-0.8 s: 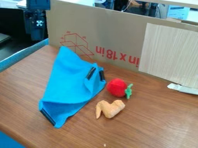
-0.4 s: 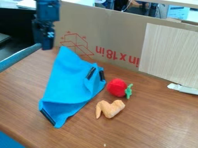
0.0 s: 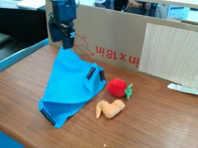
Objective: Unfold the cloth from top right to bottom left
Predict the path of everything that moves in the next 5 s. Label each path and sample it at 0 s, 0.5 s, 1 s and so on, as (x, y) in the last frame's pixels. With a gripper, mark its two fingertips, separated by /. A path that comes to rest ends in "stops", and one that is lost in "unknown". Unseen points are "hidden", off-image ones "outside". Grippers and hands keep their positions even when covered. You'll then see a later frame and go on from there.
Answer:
blue cloth: (71, 87) (71, 87) (71, 87) (71, 87) (71, 87) (71, 87) (70, 86) (69, 87) (60, 87) (50, 87) (45, 88)
black robot gripper: (57, 41)/(68, 49) (72, 49)/(85, 57) (81, 57)/(96, 65) (82, 64)/(96, 71) (82, 70)/(97, 77) (85, 73)/(93, 76) (86, 73)/(90, 74) (69, 66)/(73, 67) (36, 60)/(39, 60) outside outside

